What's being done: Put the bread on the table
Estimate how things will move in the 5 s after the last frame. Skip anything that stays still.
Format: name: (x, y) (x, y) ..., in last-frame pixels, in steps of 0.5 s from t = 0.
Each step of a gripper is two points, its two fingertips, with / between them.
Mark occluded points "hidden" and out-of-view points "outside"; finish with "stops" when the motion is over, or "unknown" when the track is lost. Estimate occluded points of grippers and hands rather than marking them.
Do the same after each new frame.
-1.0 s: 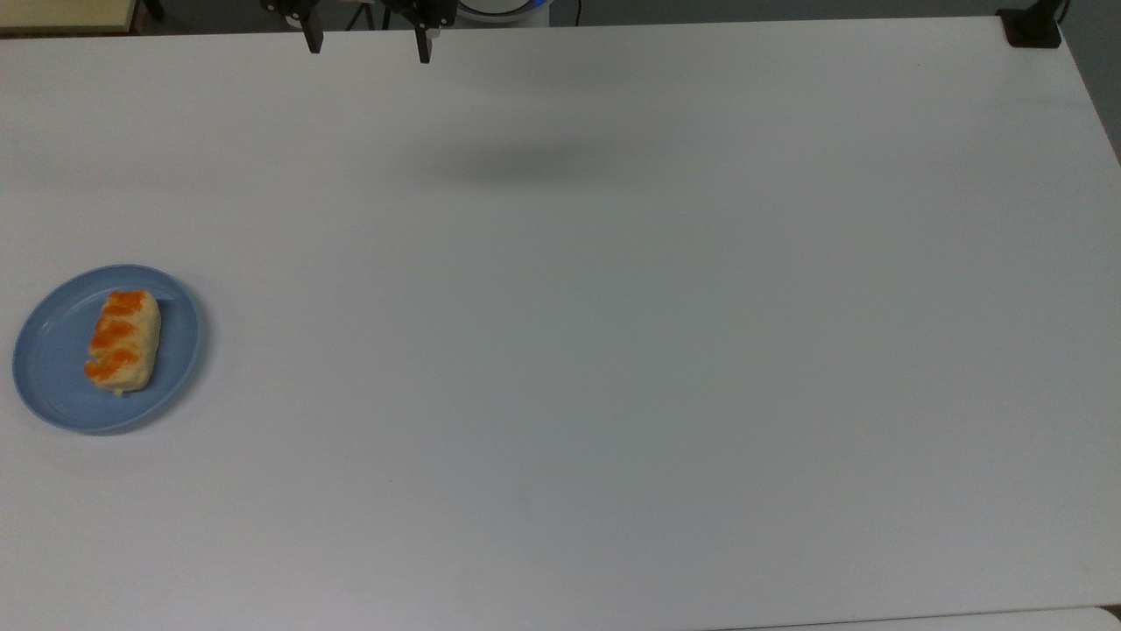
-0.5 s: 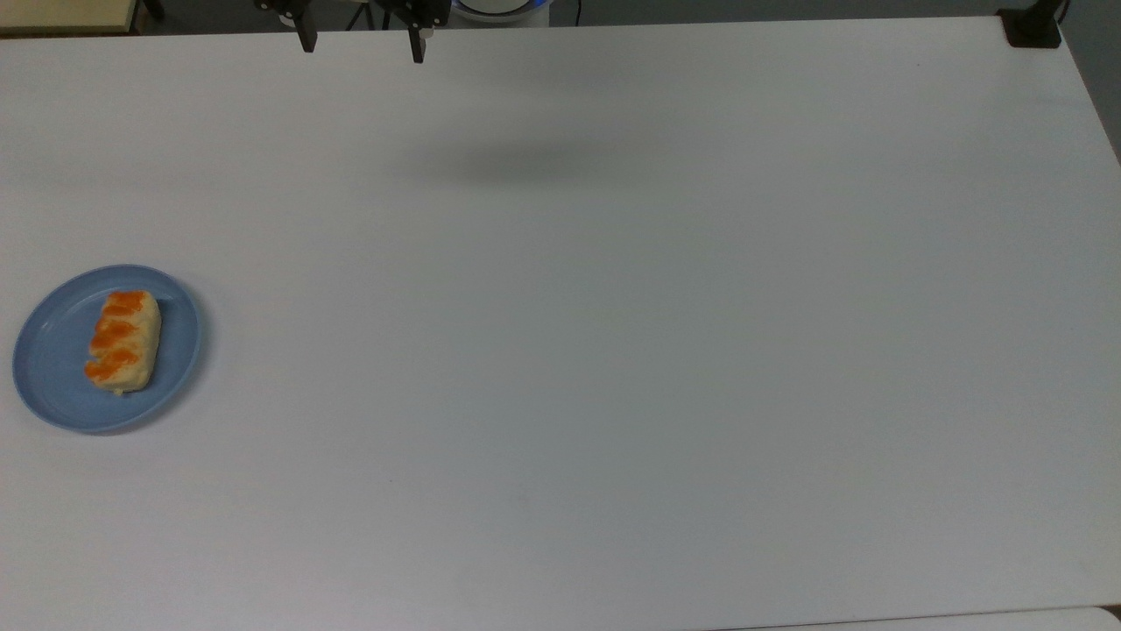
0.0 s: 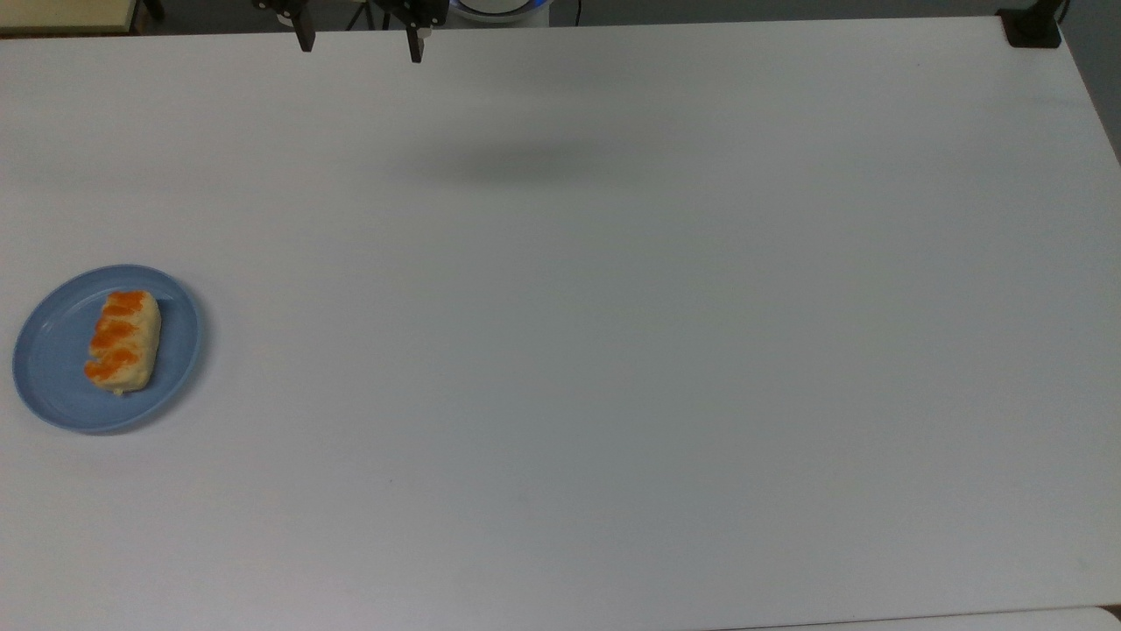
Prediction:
golden bread roll: (124, 342) (124, 342) (124, 342) (124, 342) (124, 342) (115, 345) (76, 298) (51, 178) (61, 150) (83, 164) (86, 163)
black robot gripper: (306, 49)/(417, 61) (265, 45)/(374, 60) (158, 105)/(264, 121) (63, 203)/(161, 223) (56, 274)/(145, 293) (81, 313)/(144, 326) (54, 269)/(104, 281) (23, 153)/(73, 157) (32, 128)/(78, 129) (54, 137)/(108, 137) (57, 121)/(128, 121)

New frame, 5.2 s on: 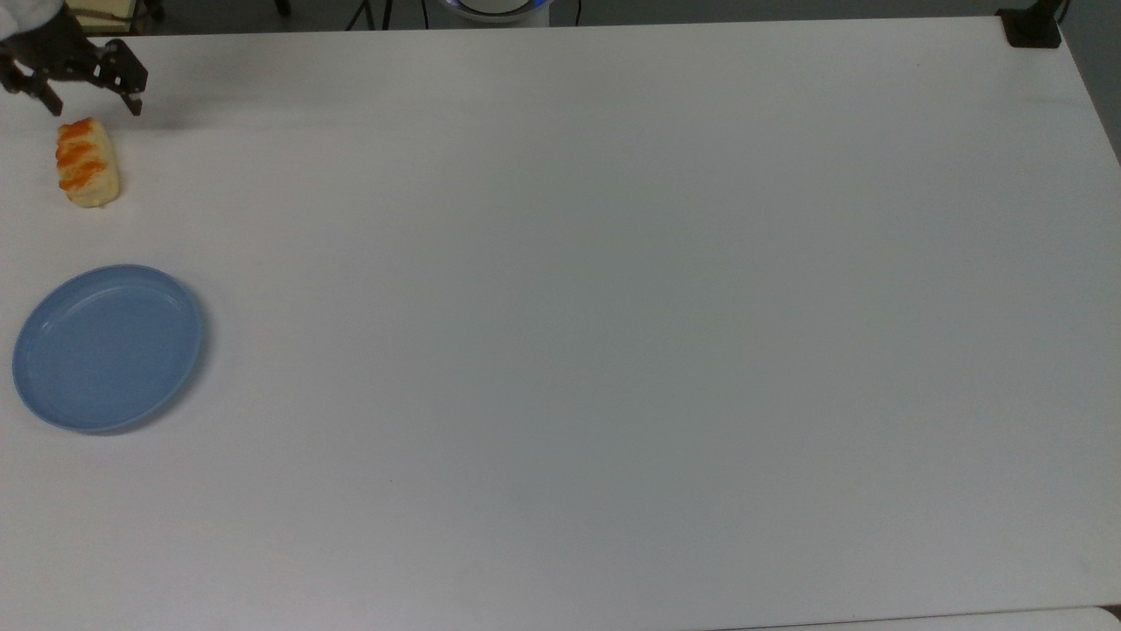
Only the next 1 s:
black robot gripper: (58, 114)/(137, 114) (143, 69)/(226, 80) (239, 34)/(330, 58)

